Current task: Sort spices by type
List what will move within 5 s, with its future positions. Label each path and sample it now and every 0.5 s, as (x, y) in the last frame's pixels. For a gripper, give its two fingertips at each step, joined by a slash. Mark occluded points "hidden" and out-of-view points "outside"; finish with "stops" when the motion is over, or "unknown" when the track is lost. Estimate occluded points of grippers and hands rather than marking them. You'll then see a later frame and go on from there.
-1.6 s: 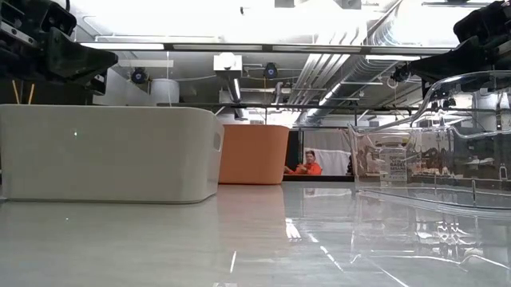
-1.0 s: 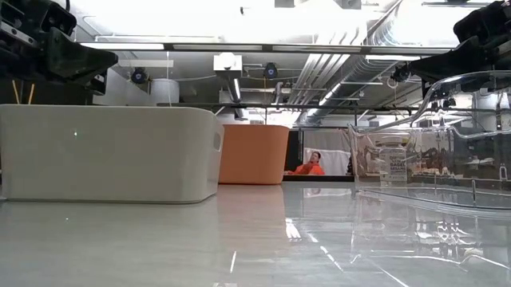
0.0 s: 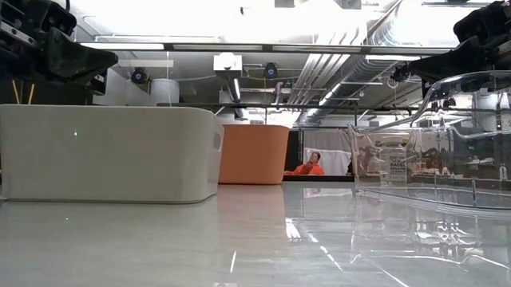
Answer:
robot's left gripper: (116, 60)/(116, 60) (116, 60)/(116, 60) (115, 26)/(115, 26) outside (146, 82)/(152, 79) (140, 118)/(161, 116) (122, 129)/(145, 130) (118, 142)/(144, 144) (117, 146)/(142, 148) (117, 152)/(143, 154) (121, 152)/(137, 154)

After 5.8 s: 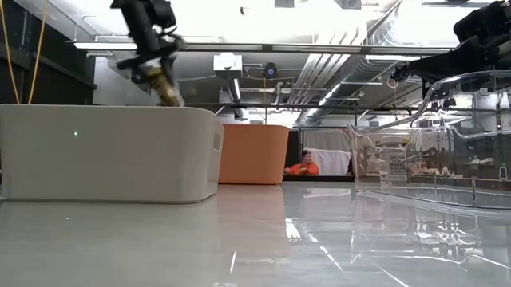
spice jar with yellow-brown label: (164, 88) (196, 87) hidden hidden hidden hidden hidden hidden hidden hidden hidden
robot's left gripper: (162, 88)/(174, 84) (188, 115)/(197, 114) (192, 148)/(199, 149) (196, 150)/(205, 153) (197, 148)/(208, 150) (198, 130)/(211, 130) (211, 112)/(212, 112) (202, 116)/(202, 116) (203, 130)/(203, 130) (200, 138)/(200, 138) (203, 135)/(203, 135)

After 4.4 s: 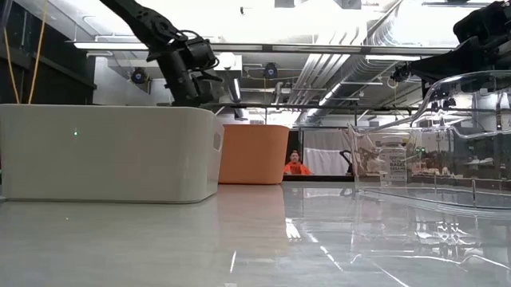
robot's left gripper: (201, 136)/(201, 136) (202, 134)/(202, 134) (212, 106)/(212, 106) (182, 47)/(182, 47) outside outside outside outside outside outside outside

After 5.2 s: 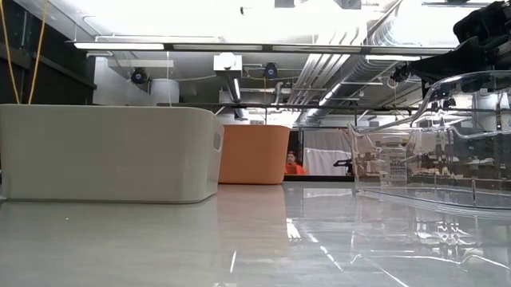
robot's left gripper: outside outside outside (227, 95)/(233, 94) (217, 140)/(221, 141) (223, 139)/(228, 139) (220, 146)/(225, 148) (225, 134)/(233, 135) (249, 97)/(253, 90) (235, 0)/(235, 0) outside
robot's right gripper: (408, 69)/(408, 69) (408, 69)/(408, 69) (408, 69)/(408, 69) (408, 69)/(408, 69) (408, 69)/(408, 69) (408, 69)/(408, 69) (408, 69)/(408, 69) (408, 69)/(408, 69) (408, 69)/(408, 69) (408, 69)/(408, 69) (421, 18)/(421, 18)

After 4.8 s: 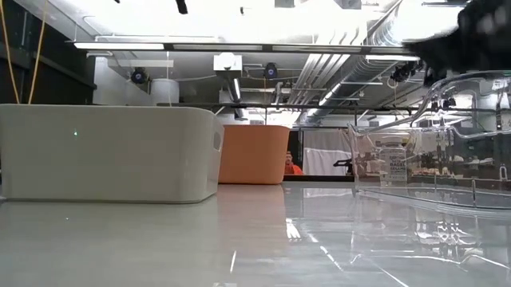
robot's right gripper: (401, 39)/(401, 39) (403, 51)/(403, 51) (386, 76)/(386, 77) (368, 106)/(390, 110) (380, 137)/(405, 134) (391, 142)/(416, 138) (390, 131)/(414, 128) (407, 139)/(407, 139) (396, 135)/(396, 135) (391, 130)/(400, 130) (387, 142)/(413, 139)

